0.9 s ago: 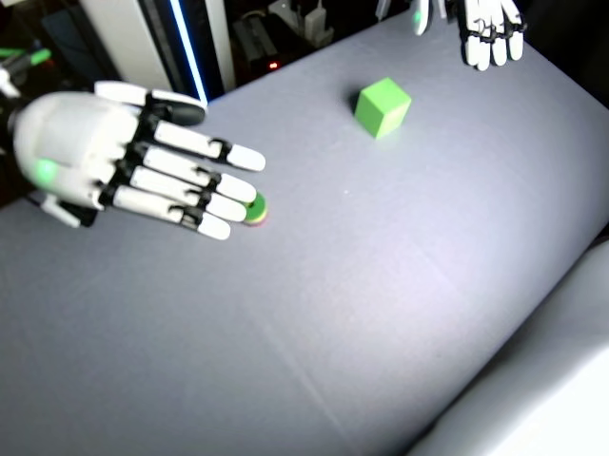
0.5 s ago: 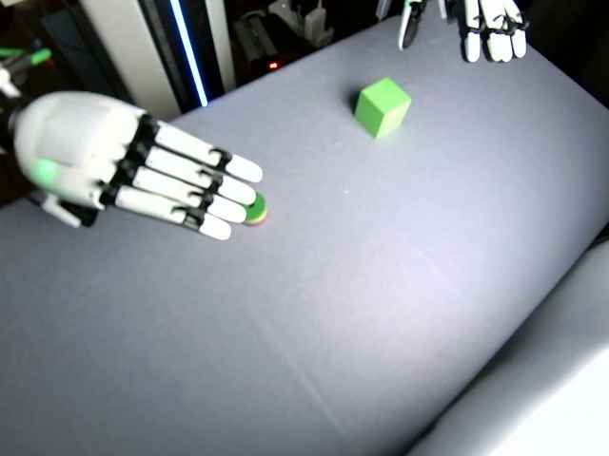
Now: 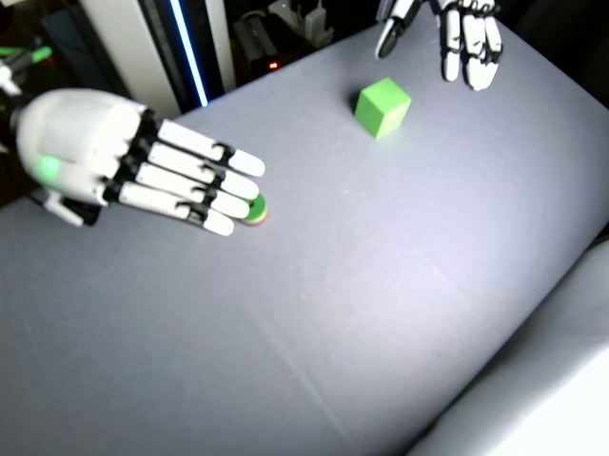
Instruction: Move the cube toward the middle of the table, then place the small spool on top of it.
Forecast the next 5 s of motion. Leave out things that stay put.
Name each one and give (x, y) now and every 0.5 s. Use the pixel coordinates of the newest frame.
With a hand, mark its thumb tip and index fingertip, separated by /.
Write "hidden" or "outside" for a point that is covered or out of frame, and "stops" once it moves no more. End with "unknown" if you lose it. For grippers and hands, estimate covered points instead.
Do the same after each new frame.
green cube: (383, 108) (383, 108) (389, 108) (401, 110) (402, 137) (392, 169) (382, 181) stops
left robot hand: (195, 157)/(263, 169) (194, 159)/(260, 174) (194, 160)/(260, 176) (194, 160)/(261, 174) (198, 161)/(264, 173) (201, 162)/(267, 174) (205, 168)/(247, 178) (207, 169)/(234, 170) (213, 167)/(251, 165) (219, 163)/(275, 161) (235, 178)/(283, 166)
right robot hand: (380, 56)/(451, 79) (354, 73)/(395, 117) (367, 91)/(384, 139) (383, 93)/(393, 135) (384, 116)/(390, 160) (374, 145)/(376, 192) (364, 158)/(367, 209) (362, 161)/(365, 219) (370, 151)/(384, 197) (380, 137)/(408, 167) (409, 88)/(459, 85)

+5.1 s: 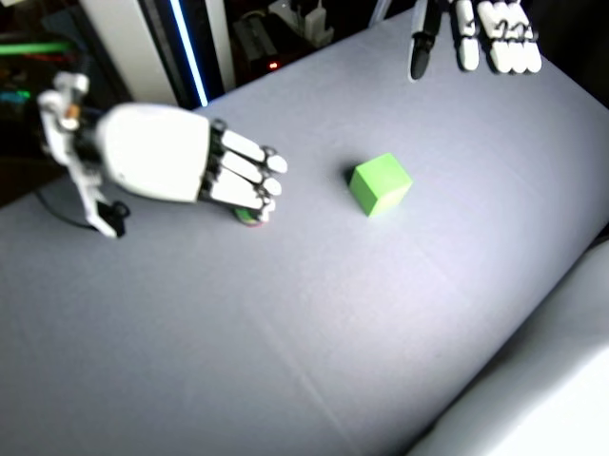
small green-topped spool: (250, 207) hidden hidden hidden (369, 154) (383, 154) (388, 165) (384, 172) (387, 173) (392, 172) (393, 172)
left robot hand: (238, 180)/(285, 167) (244, 196)/(290, 194) (240, 199)/(267, 199) (270, 187)/(298, 185) (329, 160)/(360, 155) (370, 148)/(402, 142) (374, 158)/(407, 153) (371, 165)/(404, 160) (372, 162)/(419, 151) (373, 152)/(448, 127) (373, 144)/(461, 112)
right robot hand: (415, 78)/(469, 68) (415, 72)/(474, 59) (412, 69)/(477, 56) (411, 65)/(474, 56) (415, 62)/(481, 59) (421, 58)/(491, 56) (423, 55)/(495, 51) (424, 54)/(496, 49) (425, 54)/(501, 45) (427, 53)/(509, 40) (428, 50)/(511, 38)

